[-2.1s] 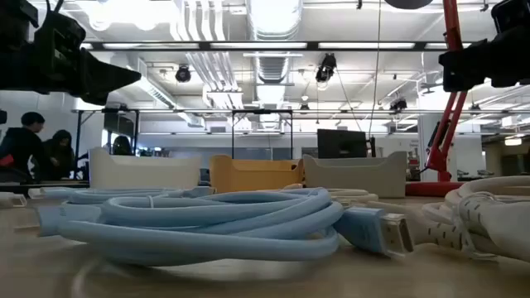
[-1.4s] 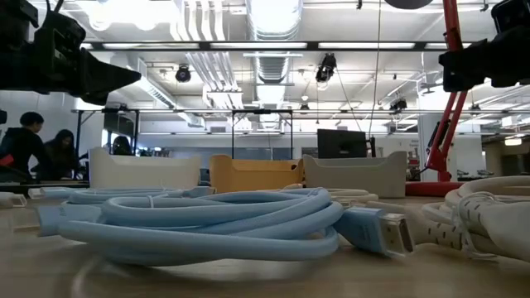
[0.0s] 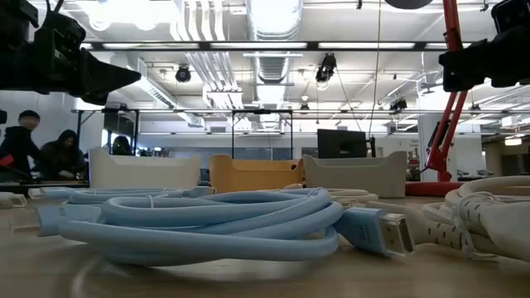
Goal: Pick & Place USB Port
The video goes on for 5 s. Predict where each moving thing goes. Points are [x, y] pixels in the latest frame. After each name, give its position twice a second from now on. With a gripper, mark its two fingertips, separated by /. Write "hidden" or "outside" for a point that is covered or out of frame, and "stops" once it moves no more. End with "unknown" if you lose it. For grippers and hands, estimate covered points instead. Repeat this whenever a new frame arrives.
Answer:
robot's left gripper: [138, 88]/[138, 88] [138, 88]/[138, 88] [138, 88]/[138, 88] [138, 88]/[138, 88] [138, 88]/[138, 88] [138, 88]/[138, 88] [138, 88]/[138, 88] [138, 88]/[138, 88] [138, 88]/[138, 88] [138, 82]/[138, 82] [138, 75]/[138, 75]
robot's right gripper: [443, 60]/[441, 60] [443, 60]/[441, 60] [443, 60]/[441, 60] [443, 60]/[441, 60] [443, 60]/[441, 60] [443, 60]/[441, 60] [443, 60]/[441, 60] [443, 60]/[441, 60] [443, 60]/[441, 60] [447, 56]/[445, 57] [447, 12]/[445, 13]

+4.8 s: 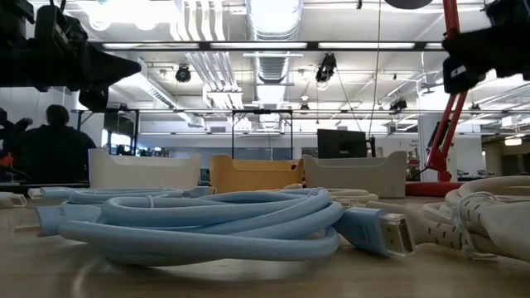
light blue coiled cable: [128, 199] [128, 199] [128, 199] [128, 199] [129, 198] [133, 186] [149, 162] [161, 122] [151, 124] [145, 146] [151, 157]
robot's left gripper: [139, 77]/[139, 77] [137, 80]/[137, 80] [146, 79]/[143, 72] [150, 132]/[146, 128] [162, 169]/[156, 170] [160, 194]/[154, 199] [164, 190]/[164, 190] [186, 107]/[187, 108] [152, 107]/[153, 109] [144, 134]/[145, 137] [144, 151]/[145, 154]
robot's right gripper: [446, 40]/[444, 41] [430, 14]/[429, 15] [408, 26]/[405, 32] [367, 55]/[365, 64] [331, 72]/[331, 79] [317, 86]/[318, 92] [317, 85]/[318, 91] [317, 87]/[318, 92] stops

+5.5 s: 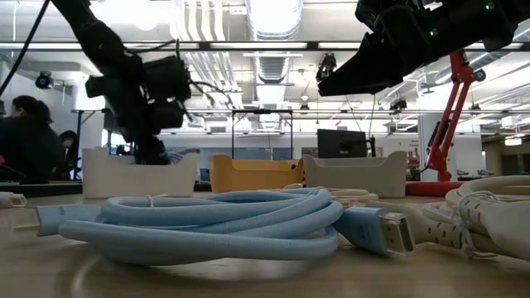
light blue coiled cable: [219, 227] [219, 227] [219, 227] [219, 227] [217, 225] [194, 222] [172, 142] [161, 86] [153, 121] [145, 156] [145, 158]
robot's left gripper: [154, 149]/[158, 159] [162, 113]/[167, 122] [208, 99]/[203, 90] [227, 107]/[215, 93] [249, 200]/[237, 197] [238, 220]/[233, 222] [202, 114]/[201, 115] [162, 71]/[164, 73] [147, 116]/[149, 119] [146, 133]/[148, 136] [142, 131]/[149, 139]

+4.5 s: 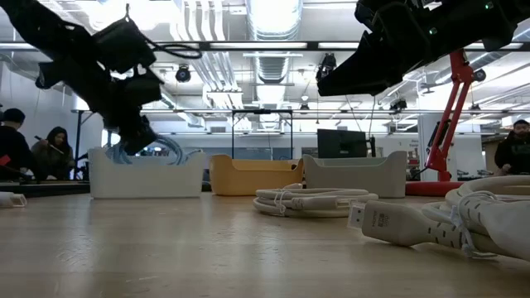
light blue coiled cable: hidden hidden hidden hidden hidden hidden hidden hidden hidden [300, 55] [284, 70]
robot's left gripper: [146, 133]/[148, 136] [142, 131]/[149, 139] [147, 124]/[155, 133] [139, 132]/[146, 142] [154, 115]/[162, 123] [156, 114]/[165, 122] [159, 113]/[168, 120] [160, 114]/[168, 121] [191, 111]/[199, 111] [211, 99]/[212, 91] [222, 76]/[221, 66]
robot's right gripper: [318, 89]/[319, 94] [318, 88]/[319, 94] [318, 55]/[319, 66] [344, 31]/[341, 48] outside outside outside outside [471, 43]/[471, 45] [329, 59]/[331, 58] [297, 72]/[299, 71]

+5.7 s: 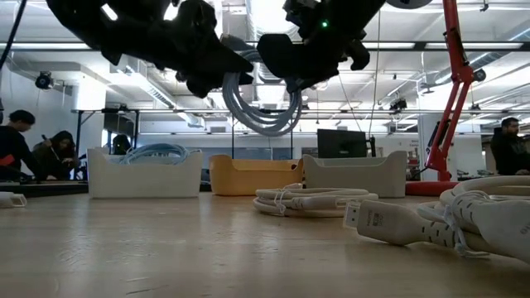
light blue coiled cable: [262, 90] [224, 92] [187, 93] [170, 118] [161, 137] [157, 143] [155, 146] [154, 151] [156, 157] stops
robot's left gripper: [249, 79]/[250, 70] [240, 80]/[241, 79] [182, 77]/[182, 76] [158, 106]/[158, 105] [150, 134]/[151, 133] [141, 145]/[143, 144] [136, 142]/[144, 142] [131, 116]/[140, 118] [147, 94]/[153, 92] [161, 107]/[165, 102] [165, 105]/[167, 96]
robot's right gripper: [291, 90]/[293, 90] [284, 97]/[291, 96] [280, 93]/[291, 92] [281, 93]/[291, 92] [281, 93]/[291, 92] [281, 93]/[290, 92] [281, 93]/[291, 92] [282, 93]/[290, 92] [278, 98]/[287, 98] [273, 111]/[283, 113] [294, 190]/[303, 186]

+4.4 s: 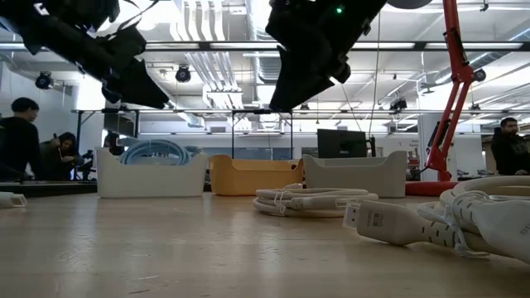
white coiled cable: [315, 202] [315, 202] [313, 202] [303, 203] [299, 168] [318, 114] [344, 131] [364, 151] [366, 166] [364, 171] [364, 171]
robot's right gripper: [274, 109]/[283, 110] [284, 172]/[293, 170] [316, 209]/[324, 203] [316, 207]/[318, 206] [311, 166]/[312, 166] [335, 106]/[336, 105] [359, 109]/[360, 108] [389, 136]/[391, 135] [379, 147]/[386, 144] [367, 153]/[379, 146] [342, 125]/[350, 121]

